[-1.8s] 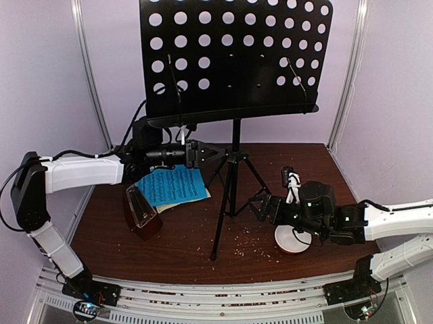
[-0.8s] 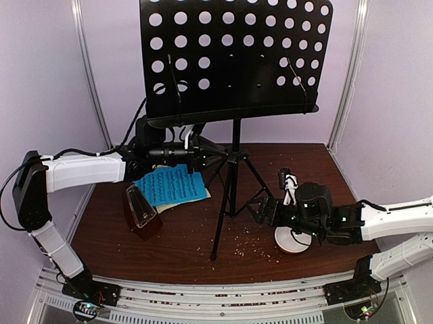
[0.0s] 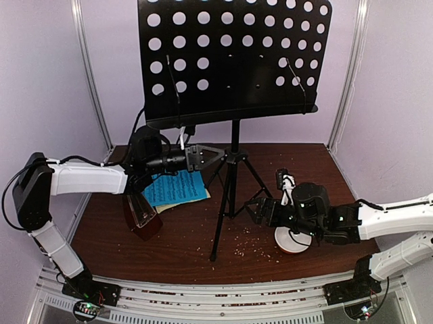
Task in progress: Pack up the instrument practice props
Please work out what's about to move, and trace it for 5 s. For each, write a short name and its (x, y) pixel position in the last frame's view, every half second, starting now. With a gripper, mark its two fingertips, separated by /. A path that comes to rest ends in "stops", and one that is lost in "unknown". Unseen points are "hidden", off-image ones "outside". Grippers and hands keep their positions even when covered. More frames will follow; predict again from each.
left gripper: (225, 153)/(225, 152) (219, 155)/(218, 148) (222, 158)/(218, 147) (224, 160)/(222, 153) (221, 164)/(219, 156) (217, 168)/(214, 158) (226, 185)/(221, 177) (230, 199)/(226, 194) (233, 201)/(230, 197) (234, 201)/(231, 197) (234, 195)/(230, 191)
right gripper: (245, 205)/(252, 199) (244, 204)/(252, 199) (244, 203)/(252, 198) (244, 202)/(252, 198) (248, 194)/(256, 190) (252, 186)/(260, 182) (249, 166)/(257, 161) (243, 148)/(252, 144) (237, 139)/(245, 135) (234, 136)/(242, 132) (234, 136)/(242, 132)

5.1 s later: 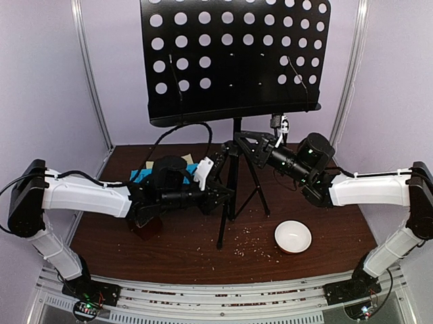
black perforated music stand: (235, 99) (236, 100) (233, 101) (235, 103) (243, 103) (251, 103) (265, 108) (277, 116) (287, 122) (290, 124) (295, 124)
left gripper: (234, 194)/(230, 190) (231, 196)/(227, 191) (231, 196)/(227, 191) (231, 198)/(227, 192) (232, 198)/(228, 192) (233, 197)/(229, 191) (238, 204)/(230, 194) (244, 218)/(236, 211) (252, 219)/(245, 213) (251, 223)/(244, 216) (243, 229)/(235, 222)
right gripper: (234, 136)/(242, 132) (233, 141)/(241, 136) (229, 160)/(237, 154) (220, 172)/(231, 167) (222, 171)/(233, 167) (224, 170)/(235, 167) (231, 170)/(242, 167) (238, 169)/(248, 167) (244, 169)/(255, 167) stops

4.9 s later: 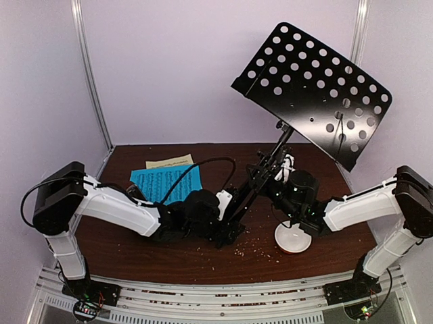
black perforated music stand: (294, 124) (298, 125) (300, 137) (290, 152) (283, 164) (276, 180) (274, 183) (273, 184) (273, 185) (273, 187) (273, 191)
left gripper: (245, 229)/(237, 222) (231, 227)/(224, 220) (225, 231)/(217, 225) (219, 236)/(212, 227) (216, 240)/(209, 230) (215, 244)/(210, 233) stops
right gripper: (247, 168)/(258, 167) (248, 167)/(258, 167) (249, 171)/(260, 171) (245, 179)/(256, 179) (242, 186)/(253, 185) (241, 197)/(252, 194) (239, 200)/(250, 194) (248, 192)/(259, 185) (267, 181)/(276, 175) (283, 179)/(292, 173) (286, 179)/(295, 173)

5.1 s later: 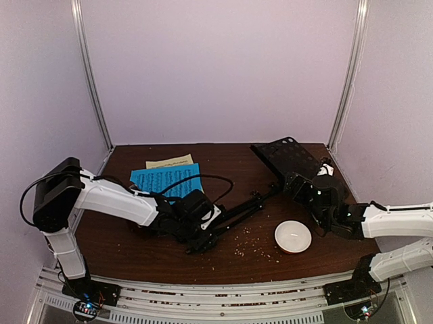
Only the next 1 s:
left gripper: (213, 244)/(214, 232) (220, 202)/(236, 190) (113, 145)/(110, 138)
right gripper: (286, 179)/(294, 173) (288, 159)/(297, 151) (338, 168)/(347, 160)

